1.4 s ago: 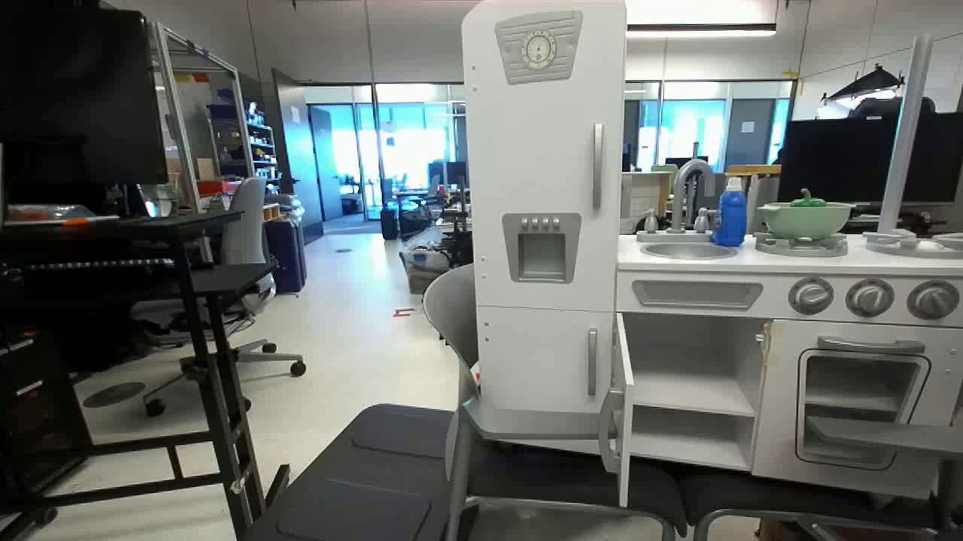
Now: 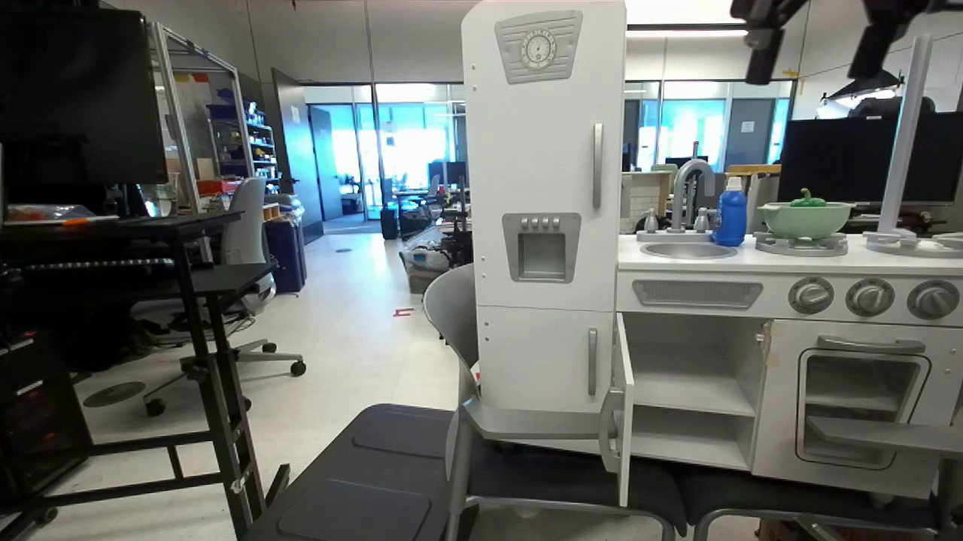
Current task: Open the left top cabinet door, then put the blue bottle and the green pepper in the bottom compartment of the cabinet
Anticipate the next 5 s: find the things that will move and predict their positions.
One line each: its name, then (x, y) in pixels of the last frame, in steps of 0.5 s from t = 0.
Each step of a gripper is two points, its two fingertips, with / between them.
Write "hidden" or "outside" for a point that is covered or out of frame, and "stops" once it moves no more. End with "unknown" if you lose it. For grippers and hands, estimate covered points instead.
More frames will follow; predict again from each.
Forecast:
white cabinet door with clock and dispenser: (543, 156) (543, 156) (543, 156) (543, 156) (543, 156) (543, 156) (543, 156) (541, 157) (534, 159) (522, 160) (510, 162)
gripper: (860, 78)/(763, 85) (725, 121)/(648, 131) (642, 150)/(578, 158) (630, 156)/(571, 166) (626, 153)/(570, 163) (620, 154)/(565, 165) (620, 158)/(591, 165) (601, 165)/(590, 167) (594, 165)/(583, 167) (567, 170)/(549, 174) (510, 184)/(453, 199)

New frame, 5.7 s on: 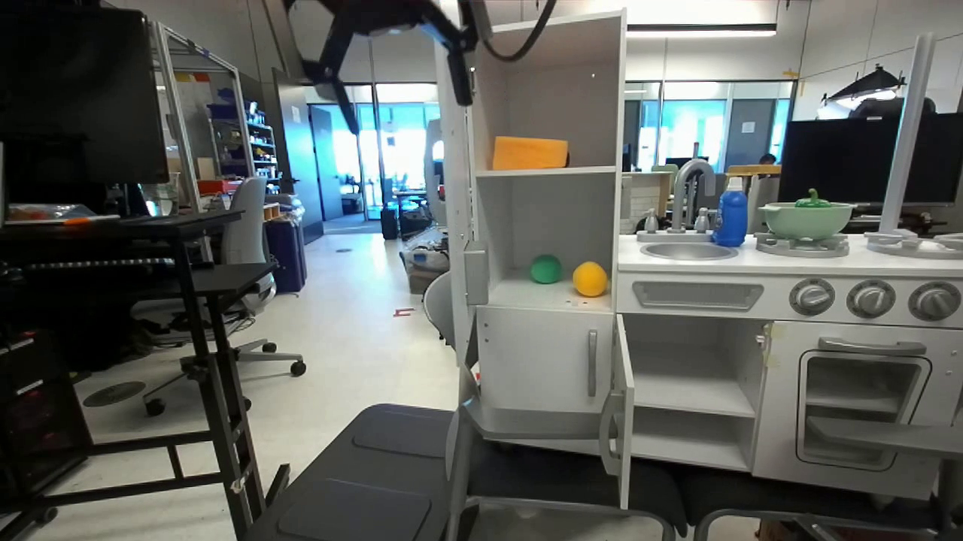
white cabinet door with clock and dispenser: (457, 168) (407, 168) (410, 168) (404, 168) stops
blue bottle: (730, 215) (730, 215) (730, 215) (730, 215) (730, 215) (730, 215) (730, 215) (730, 215) (730, 215) (730, 215) (712, 177)
gripper: (462, 104)/(363, 132) (672, 9)/(581, 40) (888, 34)/(802, 67) (941, 78)/(862, 99) (864, 123)/(800, 133) (790, 168)/(739, 172) (768, 186)/(722, 191) (766, 194)/(721, 198) (748, 207)/(709, 211) (738, 213)/(717, 215) (732, 183)/(711, 184)

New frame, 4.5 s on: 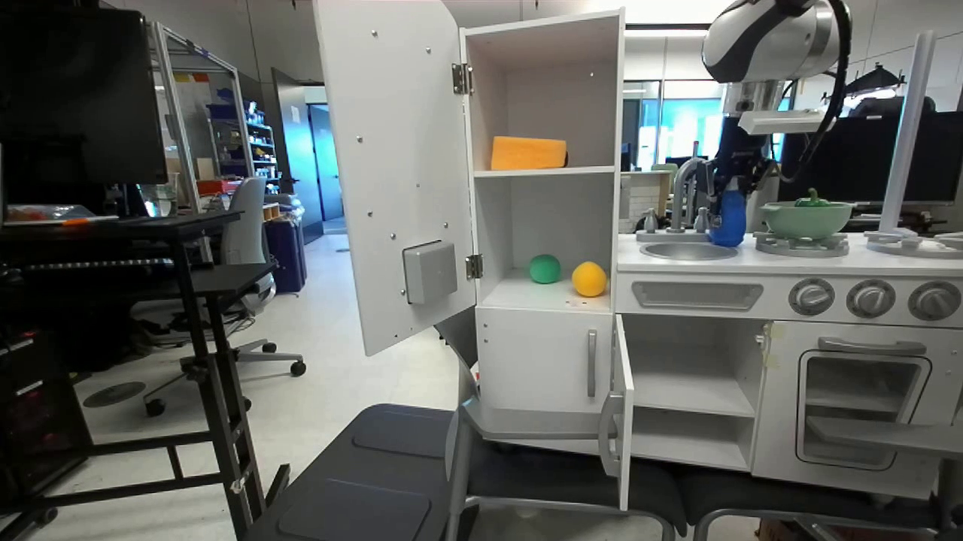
blue bottle: (730, 215) (711, 175) (697, 142) (696, 124) (695, 133) (638, 201) (615, 248) (589, 256) (563, 263) (553, 269) (559, 275)
gripper: (738, 213)/(717, 215) (731, 179)/(710, 180) (692, 145)/(672, 146) (702, 123)/(683, 122) (709, 123)/(690, 124) (629, 203)/(602, 218) (618, 231)/(594, 248) (578, 239)/(557, 256) (552, 255)/(534, 272) (553, 254)/(538, 272) (561, 251)/(547, 271)

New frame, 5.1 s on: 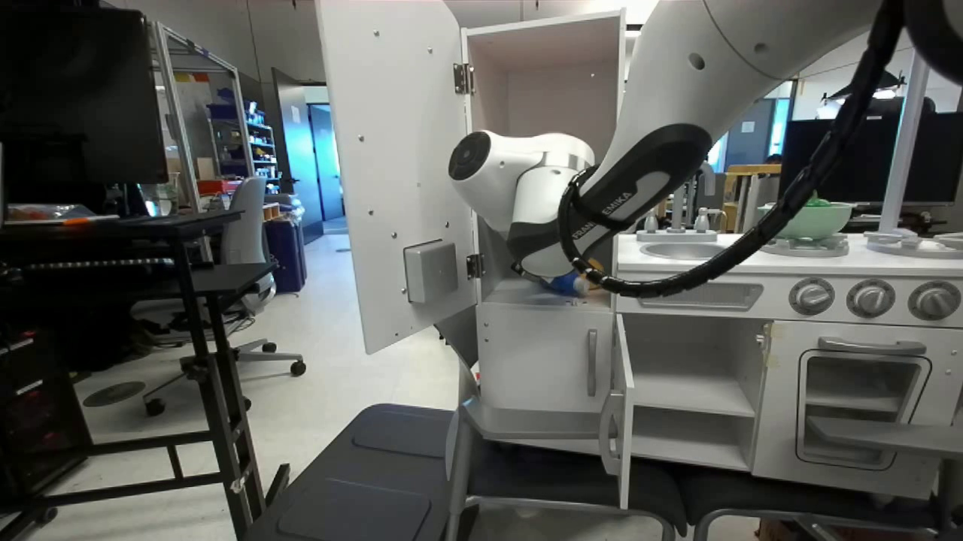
gripper: (565, 247)/(547, 272) (568, 238)/(543, 274) (538, 232)/(512, 269) (505, 214)/(478, 250) (534, 187)/(506, 219) (597, 164)/(560, 186) (705, 128)/(654, 144) (900, 109)/(825, 125) outside/(918, 117) (929, 148)/(852, 153) (878, 175)/(810, 176)

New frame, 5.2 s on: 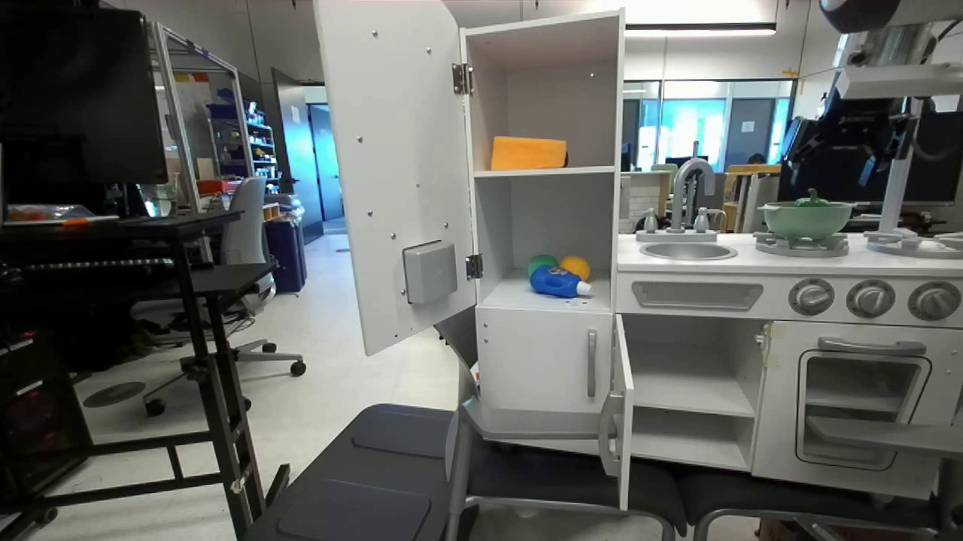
green pepper: (811, 209) (811, 209) (807, 209) (802, 209) (801, 208) (774, 182) (731, 139) (687, 96) (639, 126) (589, 193) (566, 242)
gripper: (865, 185)/(800, 185) (843, 203)/(783, 204) (829, 208)/(770, 209) (824, 211)/(766, 212) (812, 220)/(779, 221) (812, 211)/(783, 212) (801, 158)/(773, 159) (712, 113)/(687, 115) (622, 96)/(597, 103) (574, 191)/(553, 209) (580, 244)/(564, 264)

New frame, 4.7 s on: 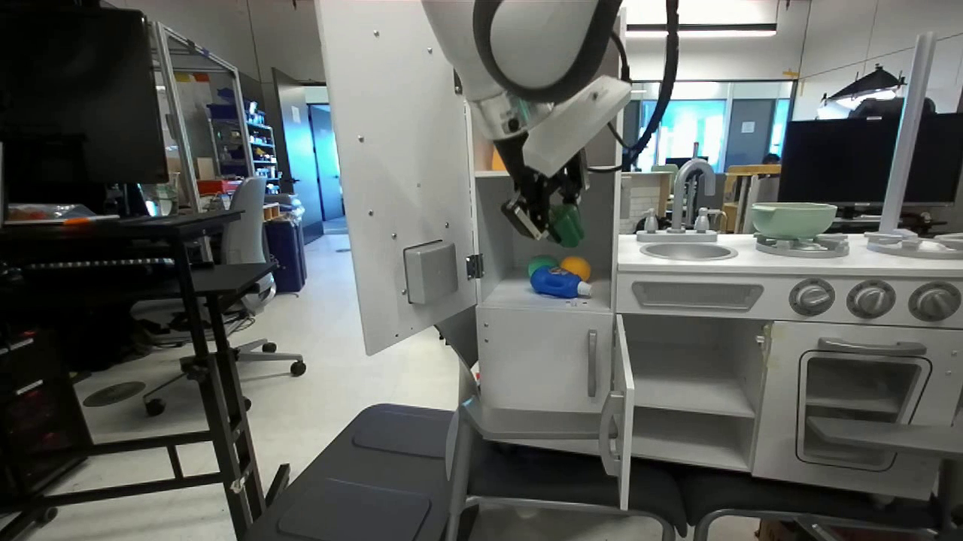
green pepper: (566, 224) (567, 258) hidden hidden hidden (596, 272) stops
gripper: (573, 220)/(555, 240) (578, 259)/(564, 279) (572, 257)/(560, 276) (594, 250)/(584, 270) (606, 240)/(589, 274) (600, 233)/(581, 272) (590, 238)/(572, 277) (566, 242)/(551, 282) (542, 244)/(529, 284) (513, 212)/(500, 248) (494, 208)/(476, 240)

